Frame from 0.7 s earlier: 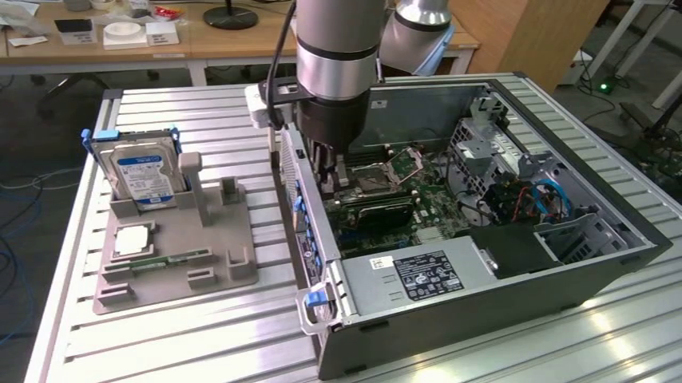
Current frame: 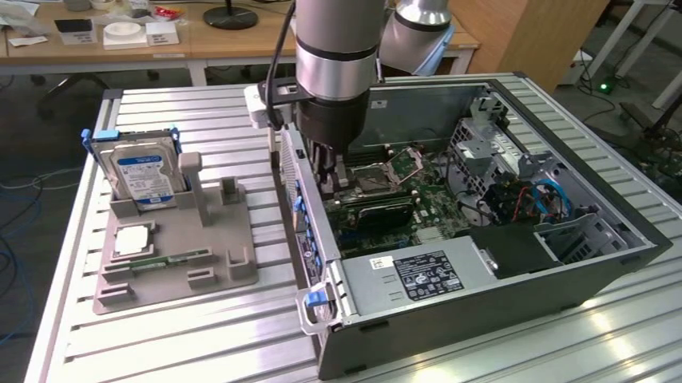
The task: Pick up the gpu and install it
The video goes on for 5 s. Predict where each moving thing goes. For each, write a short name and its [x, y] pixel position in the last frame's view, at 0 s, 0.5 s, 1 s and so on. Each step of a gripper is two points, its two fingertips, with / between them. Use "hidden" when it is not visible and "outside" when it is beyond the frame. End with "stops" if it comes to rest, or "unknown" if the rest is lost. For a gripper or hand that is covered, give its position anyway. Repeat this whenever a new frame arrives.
gripper: [324, 198]/[324, 198] [324, 199]/[324, 199] [324, 200]/[324, 200] [332, 198]/[332, 198] [337, 199]/[337, 199] [342, 201]/[342, 201] [345, 201]/[345, 201] [346, 204]/[346, 204] [346, 207]/[346, 207] stops

